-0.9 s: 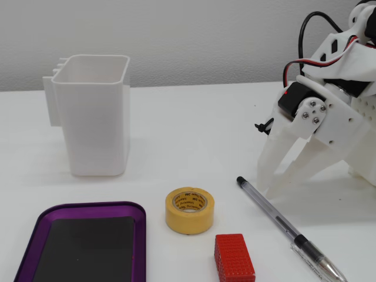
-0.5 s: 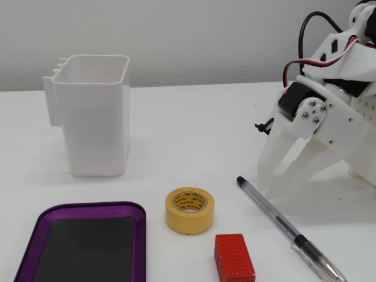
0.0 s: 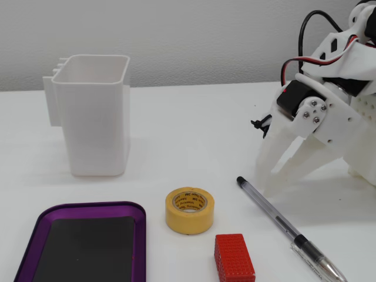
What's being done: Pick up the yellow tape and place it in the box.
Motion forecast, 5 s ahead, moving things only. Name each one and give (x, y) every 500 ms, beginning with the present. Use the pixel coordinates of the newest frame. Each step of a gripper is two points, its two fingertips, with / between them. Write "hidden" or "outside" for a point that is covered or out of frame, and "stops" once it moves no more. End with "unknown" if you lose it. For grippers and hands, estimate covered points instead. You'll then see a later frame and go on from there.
yellow tape roll: (190, 210) (190, 210) (190, 210) (190, 210) (190, 210) (203, 206) (190, 143) (190, 98) (110, 150) (88, 226) (86, 244)
white robot gripper: (259, 189)/(266, 197) (226, 114)/(243, 129) (209, 170)/(241, 170) (187, 184)/(220, 184) (194, 206)/(225, 202) (211, 213)/(227, 209) (198, 152)/(211, 158) (198, 103)/(214, 123) (122, 159)/(139, 169) (100, 230)/(124, 230) (97, 232)/(131, 229)

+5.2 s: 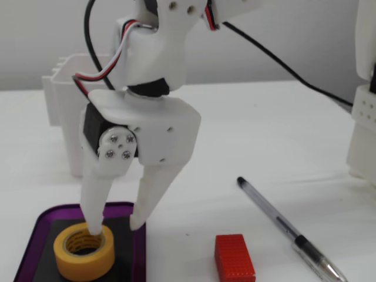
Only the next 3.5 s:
white robot gripper: (95, 233)/(135, 229) outside outside (229, 138)/(260, 157) (234, 172)/(263, 190) (237, 174)/(262, 190) (253, 182)/(261, 190) (253, 182)/(261, 190)

